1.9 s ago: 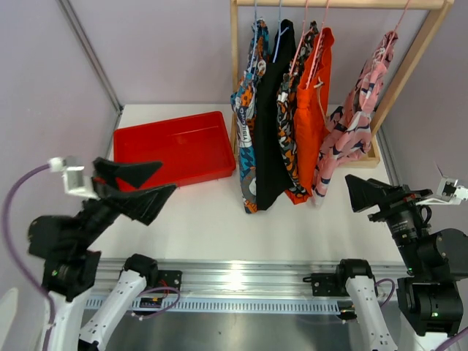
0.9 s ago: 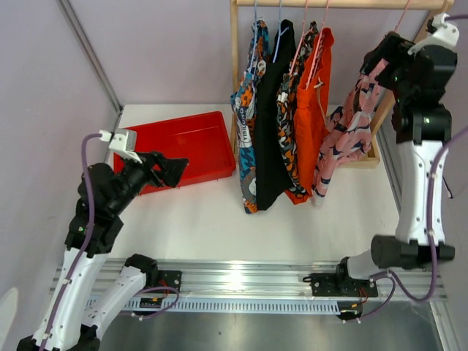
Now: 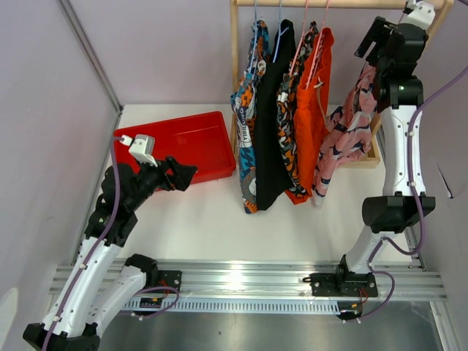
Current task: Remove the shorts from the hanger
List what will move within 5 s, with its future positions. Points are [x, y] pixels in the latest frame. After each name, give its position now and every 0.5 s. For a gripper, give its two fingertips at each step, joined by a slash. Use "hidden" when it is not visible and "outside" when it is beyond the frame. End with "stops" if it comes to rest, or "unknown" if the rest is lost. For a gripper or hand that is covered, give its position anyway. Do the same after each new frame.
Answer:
pink patterned shorts: [352, 123] [352, 124] [351, 121] [350, 118] [357, 118] [344, 150] [333, 161] [337, 161] [343, 166] [332, 185] [326, 200]
pink wire hanger: [384, 55] [383, 55] [381, 53] [380, 49] [400, 42] [373, 84] [359, 101] [370, 101] [384, 109] [379, 118] [383, 127]
robot's left gripper: [173, 162]/[196, 166] [174, 166]/[197, 170] [175, 166]/[197, 170] [175, 166]/[197, 170] [178, 167]/[200, 172] [248, 179]/[262, 204] [312, 195]/[329, 225] [335, 192]/[356, 214] [337, 218]/[337, 218] [312, 261]/[312, 261] [315, 287]/[315, 287]
robot's right gripper: [368, 42]/[394, 51] [376, 53]/[387, 57] [380, 47]/[380, 47] [376, 46]/[377, 47] [404, 31]/[404, 31] [372, 83]/[372, 83] [352, 97]/[352, 97] [364, 97]/[364, 97] [377, 103]/[377, 103] [376, 106]/[376, 106] [380, 104]/[380, 104]

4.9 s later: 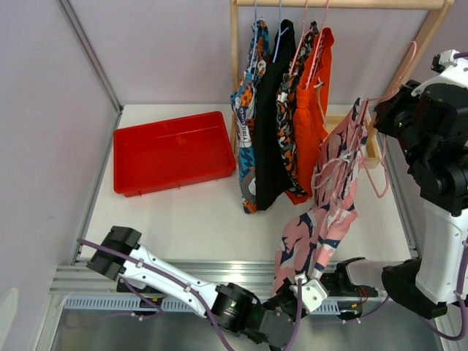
pink patterned shorts: [325, 203] [328, 179] [294, 193] [170, 198] [160, 152] [189, 132] [186, 146] stops
pink wire hanger: [382, 124] [388, 146] [405, 158] [399, 101] [387, 67] [383, 54] [387, 51] [390, 49] [393, 50] [398, 57] [402, 57]
robot's left gripper: [317, 287]/[317, 287] [328, 215]/[328, 215] [313, 187]/[313, 187] [146, 117]/[146, 117] [157, 56]/[157, 56] [168, 66]/[168, 66] [168, 131]/[187, 127] [157, 127]/[182, 121] [163, 133]/[188, 128] [161, 133]/[187, 129] [154, 142]/[180, 139]
robot's right gripper: [381, 103]/[382, 104] [384, 123]/[384, 123] [390, 134]/[391, 134] [377, 69]/[377, 69] [392, 46]/[392, 46] [380, 45]/[380, 45] [383, 45]/[384, 45] [389, 43]/[390, 43] [389, 45]/[389, 45] [393, 51]/[419, 69] [372, 52]/[397, 63]

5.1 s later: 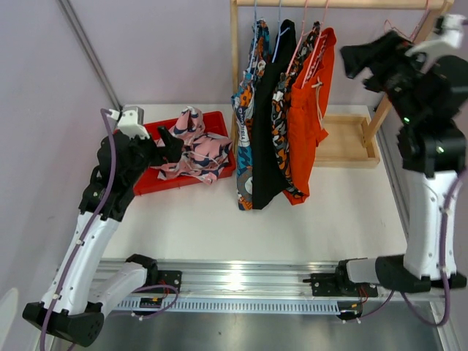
orange shorts: [307, 119] [307, 119] [306, 118] [305, 117] [321, 112] [329, 128] [322, 142] [321, 147] [316, 139] [319, 157] [286, 196]
pink wire hanger: [315, 51] [315, 51] [312, 51] [309, 50] [334, 45] [345, 62] [345, 74] [353, 83] [361, 88] [380, 105] [381, 85]
robot's left gripper: [156, 142]/[182, 141] [162, 154]/[187, 155] [164, 160]/[189, 161] [166, 162]/[191, 164] [196, 148]/[220, 161] [287, 155]/[304, 183] [327, 161]/[346, 191] [341, 192]/[341, 192] [315, 208]/[315, 208] [323, 91]/[323, 91] [268, 180]/[268, 180]
robot's right gripper: [342, 49]/[366, 58] [296, 63]/[319, 71] [293, 63]/[304, 67] [299, 70]/[299, 70] [336, 51]/[336, 51] [325, 78]/[325, 78] [330, 88]/[330, 88] [349, 90]/[349, 90] [353, 94]/[353, 94] [366, 127]/[366, 127] [365, 86]/[366, 86]

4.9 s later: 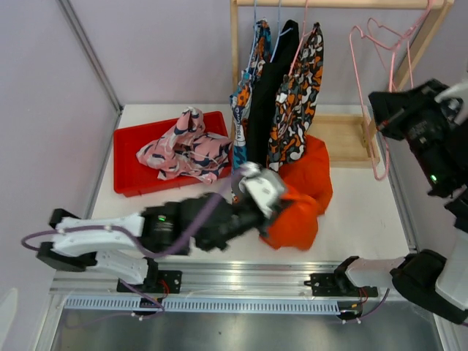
orange shorts: [301, 195] [170, 203] [187, 146] [190, 165] [192, 179] stops
orange camouflage shorts: [294, 115] [291, 124] [291, 124] [291, 124] [291, 124] [291, 124] [291, 124] [291, 124] [291, 124] [292, 124] [297, 123]
pink wire hanger: [380, 88] [386, 62] [375, 53] [374, 55] [373, 57] [369, 56] [367, 56] [368, 56] stops
robot's left gripper: [293, 195]/[293, 195] [172, 112]/[172, 112] [172, 53]/[172, 53] [175, 94]/[175, 94] [155, 111]/[179, 107] [134, 98]/[159, 92] [109, 107]/[133, 99] [160, 108]/[189, 104] [165, 151]/[192, 151] [173, 154]/[199, 156] [180, 158]/[205, 163]
robot's right gripper: [371, 92]/[371, 92] [380, 61]/[380, 61] [369, 55]/[369, 55] [365, 65]/[365, 65] [368, 67]/[377, 71] [362, 67]/[385, 79] [358, 70]/[387, 82] [320, 58]/[348, 67] [294, 47]/[321, 56] [282, 54]/[294, 58] [294, 56]/[294, 56]

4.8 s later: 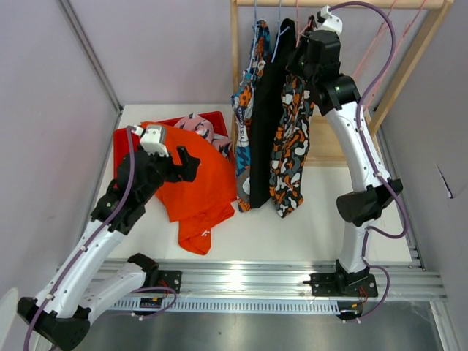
orange camouflage shorts: [294, 124] [305, 119] [309, 129] [310, 138] [303, 146] [294, 157] [294, 159] [283, 169] [239, 193] [136, 150] [168, 136]
pink wire hanger: [299, 45] [318, 45] [322, 64] [325, 81] [328, 91] [331, 109] [343, 120] [355, 103] [360, 70] [352, 60] [344, 58]
robot's left gripper: [173, 157]/[199, 159] [197, 164]/[222, 174] [267, 171]/[285, 198] [306, 177]/[321, 201] [306, 211]/[306, 211] [289, 220]/[289, 220] [300, 99]/[300, 99] [280, 157]/[280, 157] [192, 114]/[192, 114] [121, 18]/[121, 18] [165, 54]/[165, 54]
robot's right gripper: [291, 57]/[291, 57] [312, 40]/[312, 40] [311, 85]/[311, 85] [310, 97]/[310, 98] [322, 95]/[322, 95] [329, 98]/[329, 98] [339, 125]/[339, 125] [364, 86]/[364, 86] [359, 57]/[359, 58] [347, 52]/[347, 52] [340, 57]/[340, 57]

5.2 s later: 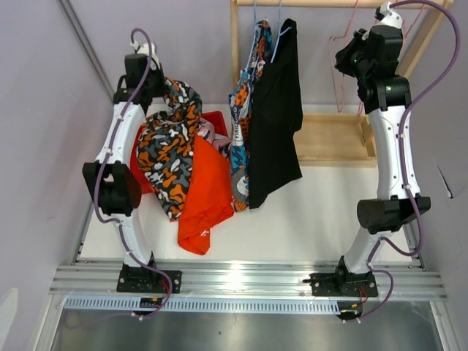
black shorts: [274, 119] [274, 119] [274, 119] [274, 119] [274, 119] [274, 119] [274, 119] [279, 116] [287, 106] [290, 124] [289, 139]
blue wire hanger: [279, 42] [279, 42] [279, 42] [279, 42] [279, 42] [279, 42] [279, 42] [281, 39] [294, 33] [299, 52] [306, 73]
robot's left gripper: [165, 87]/[165, 87] [148, 126]/[171, 119] [125, 101]/[152, 91] [146, 124]/[173, 121] [160, 149]/[185, 150] [163, 156]/[187, 158] [163, 156]/[187, 159] [164, 157]/[188, 160] [171, 154]/[194, 161] [240, 170]/[257, 196] [285, 174]/[304, 196]
robot's right gripper: [340, 56]/[340, 56] [342, 57]/[344, 58] [347, 53]/[376, 66] [296, 42]/[326, 51] [263, 61]/[290, 67] [264, 50]/[289, 56] [267, 51]/[282, 55] [275, 53]/[275, 53] [289, 39]/[290, 39] [291, 74]/[292, 74] [300, 92]/[301, 92]

